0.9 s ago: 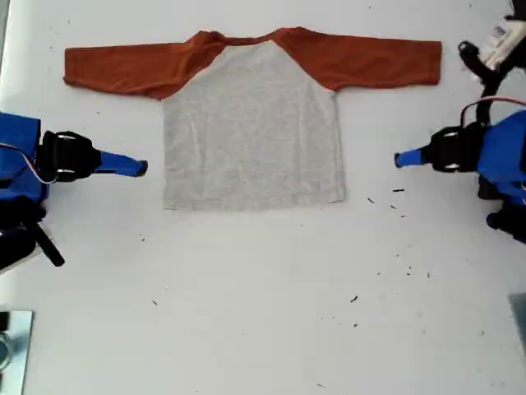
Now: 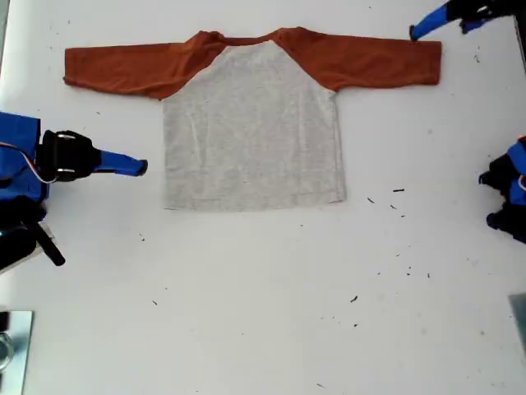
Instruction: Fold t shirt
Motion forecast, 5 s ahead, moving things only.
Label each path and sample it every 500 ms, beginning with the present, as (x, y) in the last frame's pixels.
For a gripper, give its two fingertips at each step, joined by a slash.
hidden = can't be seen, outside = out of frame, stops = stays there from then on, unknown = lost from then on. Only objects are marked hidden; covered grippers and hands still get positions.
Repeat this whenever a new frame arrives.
gray shirt with rust-orange sleeves: (252, 111) (255, 110) (261, 109) (241, 113) (239, 118) (237, 123) (237, 123) (237, 123) (237, 123) (235, 123) (245, 129)
robot's left gripper: (141, 177)/(142, 177) (141, 177)/(142, 177) (140, 176)/(141, 176) (140, 171)/(140, 171) (141, 171)/(142, 171) (142, 171)/(142, 171) (118, 107)/(118, 107) (89, 68)/(117, 57) (80, 81)/(103, 69) (89, 91)/(101, 85) (107, 40)/(108, 40)
robot's right gripper: (469, 14)/(428, 21) (444, 58)/(425, 61) (422, 45)/(418, 46) (291, 127)/(287, 130) (344, 82)/(324, 91) (412, 140)/(409, 140) (411, 143)/(408, 143) (409, 145)/(406, 146) stops

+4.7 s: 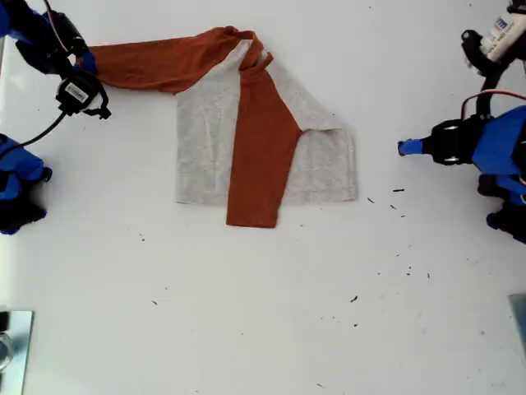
gray shirt with rust-orange sleeves: (234, 123) (250, 132) (260, 138) (260, 138) (260, 138) (260, 138) (260, 138) (263, 145) (270, 160) (261, 200) (263, 139)
robot's left gripper: (93, 79)/(95, 78) (140, 41)/(141, 41) (253, 100)/(275, 99) (176, 103)/(181, 101) (137, 147)/(137, 147) (175, 156)/(202, 155) (172, 178)/(200, 179) (183, 185)/(190, 186) (199, 198)/(200, 198) (183, 256)/(184, 256) (176, 127)/(191, 123)
robot's right gripper: (408, 149)/(405, 149) (408, 149)/(405, 149) (408, 149)/(405, 149) (408, 149)/(405, 149) (409, 150)/(406, 151) (400, 136)/(361, 144) (382, 165)/(345, 176) (367, 175)/(348, 181) (357, 185)/(354, 186) (371, 216)/(368, 217) (359, 97)/(346, 87)

